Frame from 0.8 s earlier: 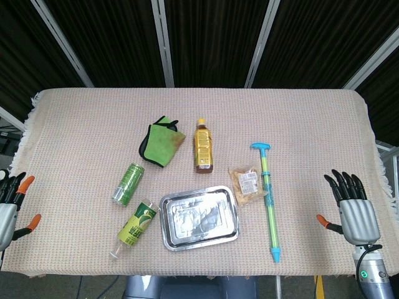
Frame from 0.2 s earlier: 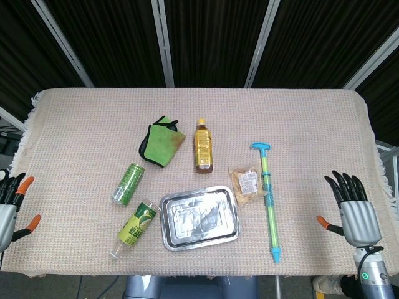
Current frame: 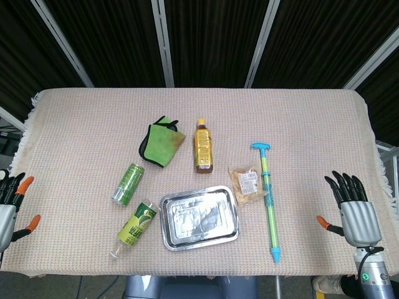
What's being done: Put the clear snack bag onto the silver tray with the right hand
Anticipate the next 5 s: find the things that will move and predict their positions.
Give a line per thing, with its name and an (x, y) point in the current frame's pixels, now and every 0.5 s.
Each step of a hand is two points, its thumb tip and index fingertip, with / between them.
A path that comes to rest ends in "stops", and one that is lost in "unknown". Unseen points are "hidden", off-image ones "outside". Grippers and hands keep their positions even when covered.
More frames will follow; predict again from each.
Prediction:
clear snack bag: (247, 184) (247, 184) (247, 184) (247, 184) (247, 184) (247, 186) (250, 187) (226, 204) (209, 210) (206, 211) (206, 211)
right hand: (317, 217)/(325, 176) (303, 212)/(306, 171) (271, 207)/(262, 164) (248, 202)/(232, 164) (248, 202)/(229, 167) (248, 202)/(233, 174) (244, 199)/(237, 182) (223, 216)/(213, 197) (207, 220)/(191, 196) (208, 214)/(188, 180) (237, 201)/(223, 164)

